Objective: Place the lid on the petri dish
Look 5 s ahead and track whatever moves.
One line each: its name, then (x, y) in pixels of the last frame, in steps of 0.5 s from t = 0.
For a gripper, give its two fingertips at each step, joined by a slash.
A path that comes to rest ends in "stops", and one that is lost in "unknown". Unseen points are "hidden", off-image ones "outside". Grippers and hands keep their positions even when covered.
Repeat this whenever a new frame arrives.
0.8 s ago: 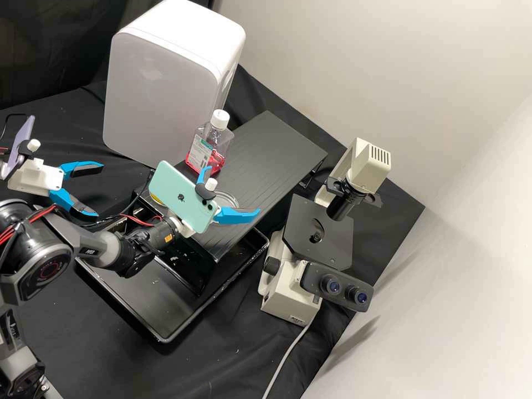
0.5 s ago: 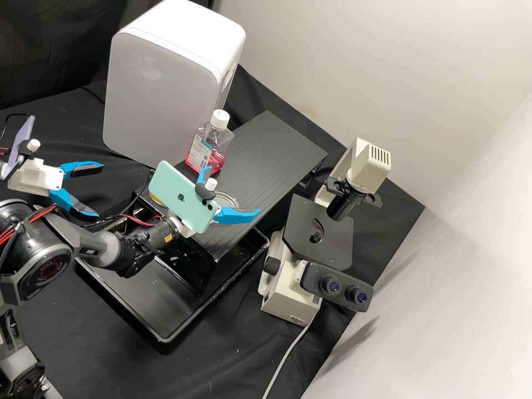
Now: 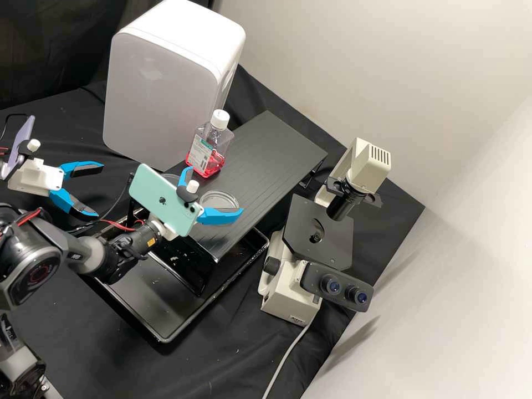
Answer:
robot's right gripper: (240, 213)/(190, 170) (216, 213)/(162, 173) (214, 208)/(161, 169) (211, 198)/(155, 157) (195, 195)/(138, 157) (188, 201)/(131, 167) (193, 208)/(137, 172) (192, 201)/(154, 175) (194, 203)/(157, 177) (196, 205)/(159, 178) (198, 202)/(160, 173)

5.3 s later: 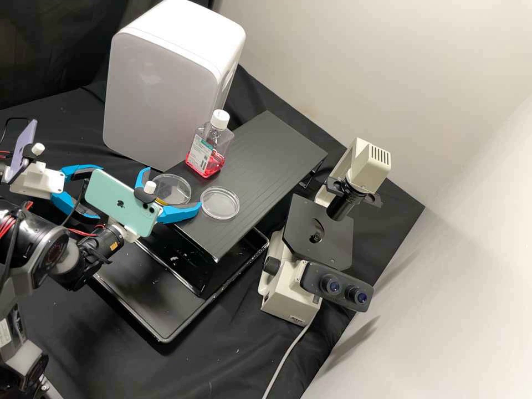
clear petri dish lid with yellow tape: (170, 190) (176, 192) (179, 193) (177, 192) (191, 194) (209, 197) (221, 198) (219, 197) (221, 198) (223, 199) (216, 197)
robot's right gripper: (192, 201)/(154, 175) (196, 205)/(159, 178) (196, 203)/(159, 176) (221, 213)/(187, 180) (238, 212)/(206, 180) (235, 210)/(203, 179) (240, 214)/(209, 183) (237, 211)/(206, 180) (229, 208)/(198, 177) (234, 218)/(188, 174) (234, 218)/(187, 175)

